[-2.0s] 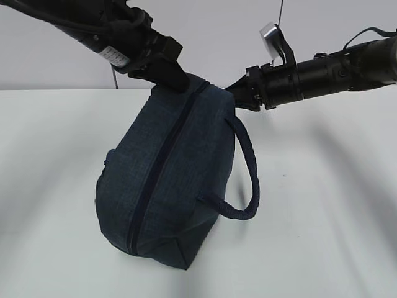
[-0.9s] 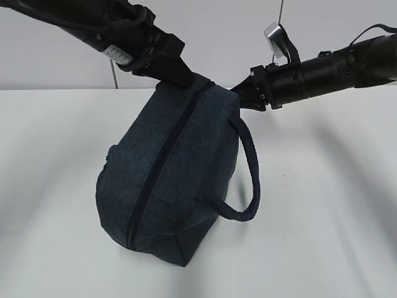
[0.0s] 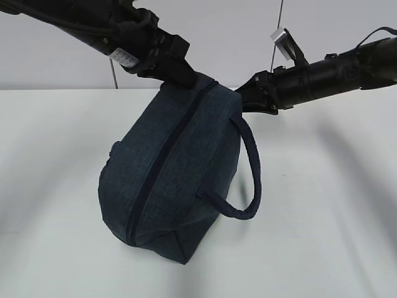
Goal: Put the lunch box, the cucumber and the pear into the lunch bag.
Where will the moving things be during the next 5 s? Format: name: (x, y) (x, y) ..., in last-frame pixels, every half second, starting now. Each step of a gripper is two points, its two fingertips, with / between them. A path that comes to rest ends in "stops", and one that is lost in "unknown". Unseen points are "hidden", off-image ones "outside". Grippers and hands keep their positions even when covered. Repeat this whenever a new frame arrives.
robot's left gripper: (196, 83)/(196, 83) (186, 79)/(201, 79) (162, 72)/(181, 78) (128, 79)/(149, 86) (112, 99)/(134, 105) (114, 101)/(136, 106) (117, 97)/(139, 102) (117, 96)/(140, 101) (119, 92)/(142, 97) (122, 86)/(145, 90) (122, 86)/(145, 90)
robot's right gripper: (228, 101)/(237, 106) (231, 89)/(243, 94) (233, 57)/(246, 63) (228, 50)/(239, 62) (234, 43)/(248, 56) (276, 28)/(295, 36) (316, 19)/(341, 20) (343, 39)/(366, 49) (332, 44)/(355, 39) (395, 24)/outside (287, 50)/(309, 45)

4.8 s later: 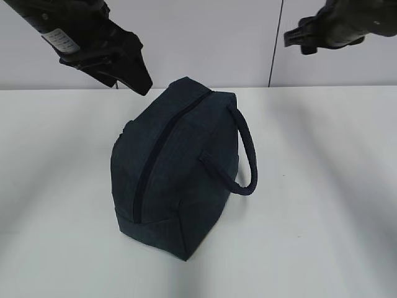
robot's left gripper: (123, 85)/(145, 89) (118, 87)/(140, 92) (105, 91)/(127, 99) (93, 81)/(116, 89) (41, 15)/(65, 17) outside outside stops
robot's right gripper: (309, 45)/(336, 38) (252, 66)/(271, 58) (263, 35)/(284, 25) (337, 20)/(361, 7) outside outside stops

